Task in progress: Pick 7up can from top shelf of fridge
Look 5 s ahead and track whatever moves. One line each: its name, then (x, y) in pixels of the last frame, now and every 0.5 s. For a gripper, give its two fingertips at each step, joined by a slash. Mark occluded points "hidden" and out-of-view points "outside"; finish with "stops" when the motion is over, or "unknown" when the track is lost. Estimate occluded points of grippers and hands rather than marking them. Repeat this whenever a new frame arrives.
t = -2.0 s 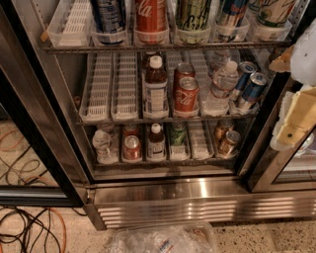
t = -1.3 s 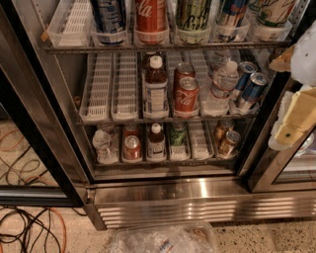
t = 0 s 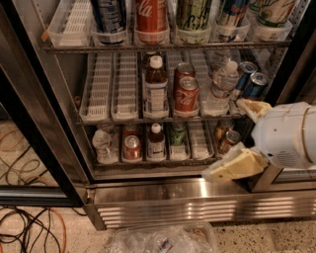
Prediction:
robot gripper with yellow fingers: (204, 175)/(238, 102) (198, 165)/(235, 93) (184, 158)/(231, 93) (165, 155)/(225, 101) (175, 144)/(241, 109) (193, 133)/(262, 113) (199, 135)/(269, 118) (196, 131)/(268, 117) (193, 122)/(267, 114) (180, 116)/(257, 103) (177, 112)/(255, 99)

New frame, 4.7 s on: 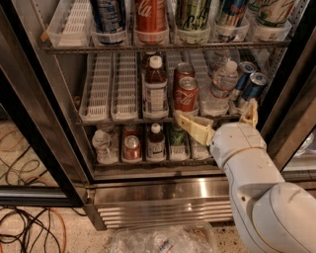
robot gripper with yellow fingers: (175, 114)/(253, 100) (178, 111)/(256, 98) (183, 102)/(261, 91) (187, 90)/(267, 82) (192, 80)/(275, 74) (197, 73)/(282, 69) (197, 68)/(281, 65) (200, 62)/(285, 61) (208, 57)/(294, 56) (213, 52)/(300, 51) (215, 44)/(303, 44)

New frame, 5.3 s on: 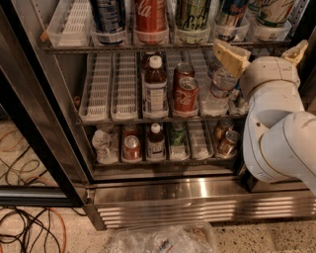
robot gripper with yellow fingers: (216, 42)/(305, 42) (219, 33)/(311, 32) (221, 30)/(314, 28) (220, 30)/(311, 28) (232, 27)/(297, 25) (240, 24)/(288, 23) (230, 26)/(299, 26) (235, 22)/(297, 22) (240, 19)/(296, 19) (247, 13)/(295, 14) (247, 10)/(293, 13)

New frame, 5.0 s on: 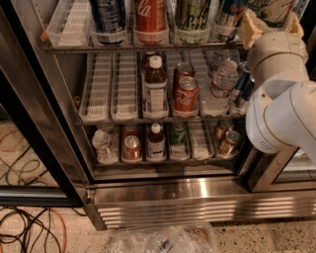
robot gripper with yellow fingers: (247, 10)/(293, 13) (250, 7)/(295, 11) (255, 3)/(295, 8) (256, 2)/(296, 7) (255, 2)/(296, 6) (248, 2)/(301, 6) (246, 1)/(306, 4) (251, 0)/(301, 3) (257, 0)/(296, 4) stops

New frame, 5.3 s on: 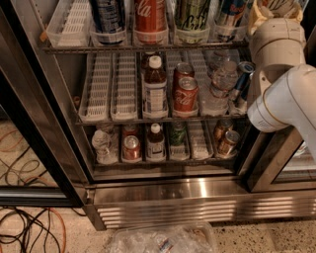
white and green 7up can: (276, 10) (277, 9) (278, 8) (279, 8) (279, 8) (280, 9) (281, 9) (282, 11) (283, 11) (285, 12) (289, 14)
robot gripper with yellow fingers: (258, 0)/(296, 4) (258, 0)/(298, 3) (258, 0)/(301, 2) (258, 0)/(302, 1) (257, 1)/(303, 1) (257, 1)/(303, 3) (257, 2)/(304, 3) (257, 3)/(305, 5) (257, 4)/(306, 6) (258, 5)/(307, 7) (260, 11)/(308, 11)

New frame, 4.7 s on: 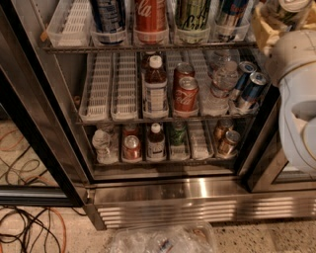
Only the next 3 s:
white and green 7up can: (285, 12) (287, 18) (282, 30) (272, 39) (268, 35) (253, 52) (245, 88)
robot gripper with yellow fingers: (258, 6)/(307, 8) (257, 18)/(306, 16) (248, 40)/(298, 30) (239, 49)/(288, 38) (236, 46)/(284, 34) (224, 65)/(270, 47) (220, 102)/(262, 77)

